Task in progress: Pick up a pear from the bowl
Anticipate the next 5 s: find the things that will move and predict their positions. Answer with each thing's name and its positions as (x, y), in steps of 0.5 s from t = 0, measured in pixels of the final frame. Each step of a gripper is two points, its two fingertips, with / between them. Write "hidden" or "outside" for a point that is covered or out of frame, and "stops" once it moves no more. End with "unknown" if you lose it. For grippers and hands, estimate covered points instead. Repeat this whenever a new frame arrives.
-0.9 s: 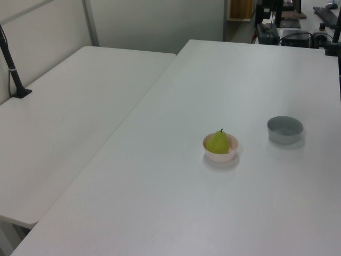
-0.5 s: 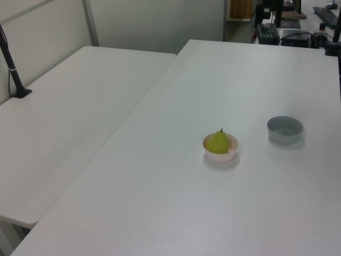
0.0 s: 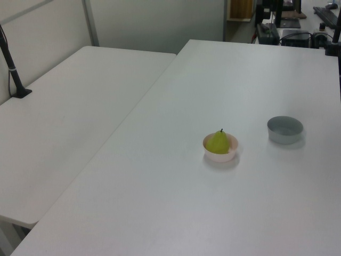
green pear: (218, 145) (218, 145) (218, 145) (218, 145) (218, 145) (218, 145) (218, 145) (218, 145) (217, 144) (214, 128) (221, 97)
gripper: (272, 12)/(266, 20) (269, 14)/(264, 21) (268, 16)/(263, 24) (258, 29)/(257, 37) (227, 70)/(230, 82) (220, 101)/(223, 115) (218, 125)/(221, 141) (216, 135)/(220, 152) (217, 138)/(219, 150) (214, 132)/(216, 144) (223, 85)/(225, 95)

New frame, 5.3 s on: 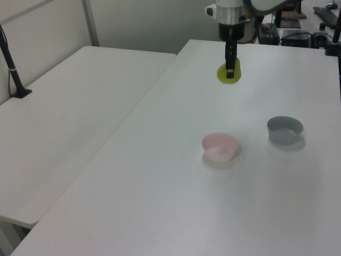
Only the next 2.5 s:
green pear: (230, 71) (236, 66) (233, 89) (233, 104) stops
gripper: (231, 68)/(230, 77) (237, 64)/(235, 72) (233, 89)/(232, 97) (233, 101)/(233, 110) (229, 73)/(227, 86) (253, 39)/(248, 50)

